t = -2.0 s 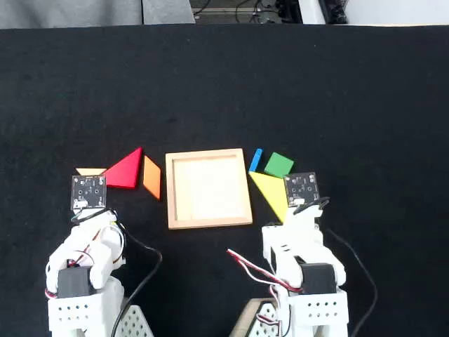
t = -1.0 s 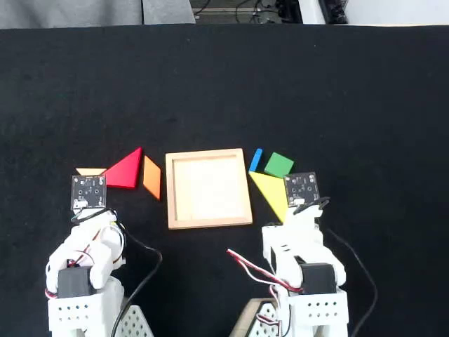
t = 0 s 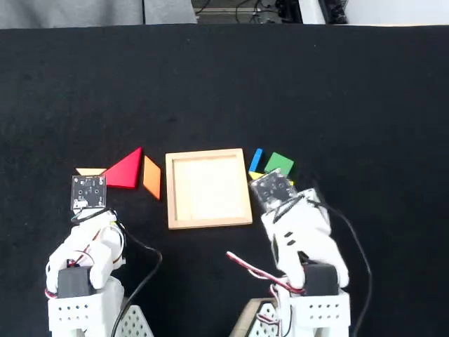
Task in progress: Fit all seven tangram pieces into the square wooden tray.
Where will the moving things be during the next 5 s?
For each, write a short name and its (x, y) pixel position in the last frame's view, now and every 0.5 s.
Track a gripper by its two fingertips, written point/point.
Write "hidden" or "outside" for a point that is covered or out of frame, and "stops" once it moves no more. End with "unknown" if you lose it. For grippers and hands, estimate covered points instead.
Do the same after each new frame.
large yellow triangle: (276, 192) (276, 192) (276, 192) (276, 192) (276, 192) (275, 194) (275, 196) (274, 203) (275, 210) stops
right gripper: (295, 211)/(271, 221) (298, 191)/(272, 202) (277, 185)/(256, 204) (275, 185)/(255, 207) (275, 186)/(257, 205) (275, 188)/(261, 202) (275, 187)/(262, 201) (273, 181)/(260, 196) (276, 176)/(263, 192) (275, 191)/(260, 211) (282, 191)/(280, 226)

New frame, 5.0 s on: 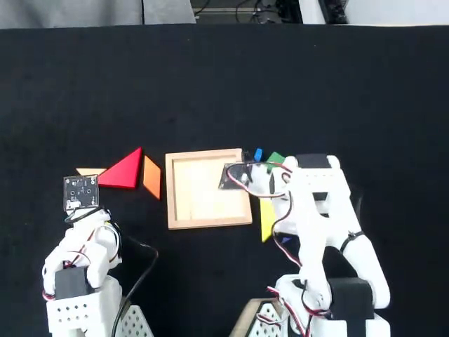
right gripper: (282, 191)/(280, 226) (283, 195)/(284, 235) (277, 190)/(274, 228) (276, 179)/(265, 210) (276, 182)/(279, 213) (275, 186)/(287, 216) (273, 188)/(286, 217) (271, 190)/(283, 216) (270, 192)/(280, 214) (270, 193)/(278, 212) (267, 193)/(275, 211)

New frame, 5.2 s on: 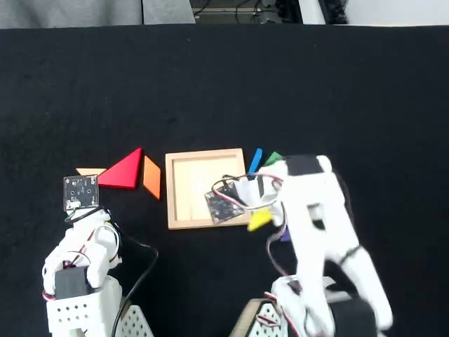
large yellow triangle: (267, 204) (225, 167) (203, 171) (198, 185) (197, 186) (197, 186) (197, 187) (197, 187) (196, 187) (189, 189) (182, 191)
right gripper: (267, 193)/(274, 211) (229, 161)/(221, 176) (209, 167)/(190, 175) (202, 180)/(180, 184) (202, 179)/(179, 182) (212, 176)/(195, 179) (224, 173)/(215, 176) (232, 172)/(223, 175) (230, 177)/(222, 179) (232, 173)/(223, 175) (234, 169)/(224, 171)

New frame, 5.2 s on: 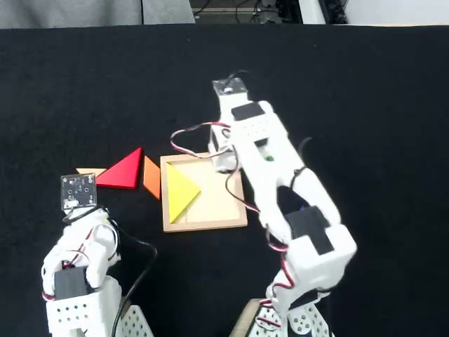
large red triangle: (123, 173) (123, 173) (123, 173) (123, 173) (123, 173) (123, 171) (123, 168) (122, 165) (122, 165) (120, 162) (119, 162)
left gripper: (97, 225)/(105, 223) (98, 223)/(106, 225) (100, 216)/(110, 223) (104, 185)/(126, 203) (109, 167)/(141, 193) (108, 163)/(135, 191) (109, 158)/(138, 185) (110, 154)/(137, 182) (112, 154)/(138, 184) stops
right gripper: (234, 167)/(224, 170) (249, 170)/(234, 174) (261, 172)/(242, 177) stops

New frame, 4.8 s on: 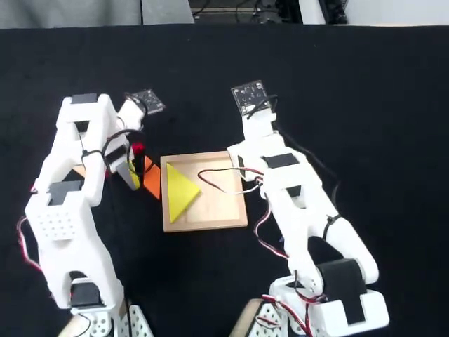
large red triangle: (119, 161) (119, 160) (116, 152) (120, 137) (161, 163) (210, 199) (204, 205) (203, 203) (203, 206) stops
left gripper: (113, 156)/(138, 189) (115, 156)/(133, 179) (114, 149)/(122, 160) (118, 134)/(123, 144) (158, 162)/(161, 172) (208, 201)/(208, 212) (205, 203)/(205, 218) (204, 203)/(205, 219) (204, 204)/(206, 222) (204, 202)/(211, 226) (201, 190)/(212, 221)
right gripper: (261, 173)/(243, 178) (261, 173)/(243, 178) (261, 173)/(243, 178) (266, 170)/(247, 176) (291, 166)/(271, 167) (321, 161)/(300, 158) (325, 162)/(304, 158) stops

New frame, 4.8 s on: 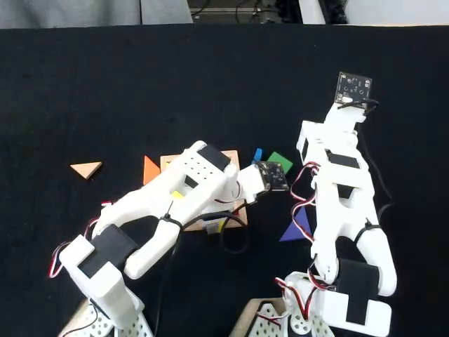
left gripper: (203, 199)/(215, 234) (197, 176)/(208, 201) (189, 166)/(202, 183) (191, 166)/(205, 182) (171, 164)/(187, 177) (64, 154)/(86, 154) (13, 183)/(38, 180) (58, 182)/(82, 185) (124, 179)/(147, 189) (140, 178)/(164, 184) (139, 178)/(163, 183)

